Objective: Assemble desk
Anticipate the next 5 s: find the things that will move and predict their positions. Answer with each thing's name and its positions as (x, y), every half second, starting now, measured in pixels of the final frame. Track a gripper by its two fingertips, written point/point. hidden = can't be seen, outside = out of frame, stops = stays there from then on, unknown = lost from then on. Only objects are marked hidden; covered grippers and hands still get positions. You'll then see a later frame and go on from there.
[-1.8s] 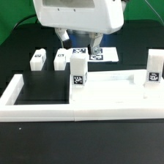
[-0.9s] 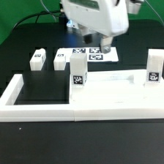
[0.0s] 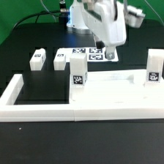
white desk top: (115, 89) (115, 89) (115, 89) (114, 90) (115, 90) (113, 88) (105, 82) (106, 81) (119, 83) (113, 80) (100, 78)
gripper: (100, 48)/(110, 58) (107, 68)/(113, 77) (110, 74)/(116, 83) (112, 77)/(113, 79) (112, 77)/(112, 78) (112, 77)/(112, 78) (89, 72)/(91, 73) (84, 73)/(86, 73) (86, 80)/(89, 80) (84, 81)/(86, 80) (80, 84)/(81, 83)

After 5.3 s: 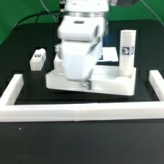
white desk top: (93, 78) (108, 85) (116, 87) (116, 88) (116, 90) stops
gripper: (88, 87)/(88, 86) (105, 96)/(105, 95) (115, 98)/(115, 97) (116, 103)/(116, 101) (117, 105)/(115, 100) (119, 108)/(116, 96) (117, 109)/(114, 96) (104, 74)/(107, 64) (97, 73)/(112, 65) (41, 44)/(70, 37) (32, 45)/(63, 40)

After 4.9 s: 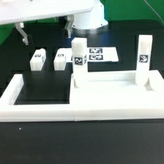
gripper: (32, 45)/(63, 39) (24, 45)/(52, 42) (27, 45)/(48, 45) (36, 56)/(53, 56) (38, 55)/(54, 54) (42, 50)/(56, 49) (43, 52)/(58, 53) (43, 52)/(58, 53) (40, 47)/(57, 49) (41, 52)/(59, 54) (45, 54)/(64, 56)

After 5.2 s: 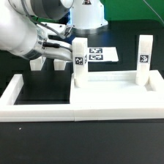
white desk leg: (60, 59) (60, 59) (60, 59) (60, 60) (59, 60) (63, 36) (77, 24) (96, 18) (104, 17) (118, 20) (135, 24)
gripper: (46, 53)/(64, 57) (46, 53)/(64, 57) (50, 56)/(67, 60) (53, 57)/(64, 59) (54, 58)/(62, 59) (54, 37)/(62, 38) (62, 27)/(70, 28) (96, 8)/(107, 9) (97, 10)/(108, 11) (105, 7)/(117, 8) (141, 12)/(155, 12)

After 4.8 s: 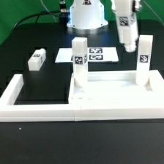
white desk leg: (126, 23) (147, 25) (154, 31) (149, 39) (153, 46) (155, 60) (156, 68) (156, 70) (155, 73) (156, 73) (157, 72)
gripper: (124, 13)/(136, 13) (150, 16)/outside (149, 25)/outside (144, 30)/(159, 32) (153, 40)/outside (155, 51)/outside (152, 59)/outside (153, 60)/outside (151, 63)/outside (151, 63)/outside (157, 63)/outside

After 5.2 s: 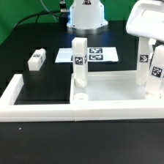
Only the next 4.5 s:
gripper: (157, 62)/outside (156, 63)/outside (149, 61)/outside (143, 50)/outside (129, 48)/(162, 52) (144, 48)/outside (142, 48)/outside (136, 44)/outside (143, 46)/outside (146, 55)/outside

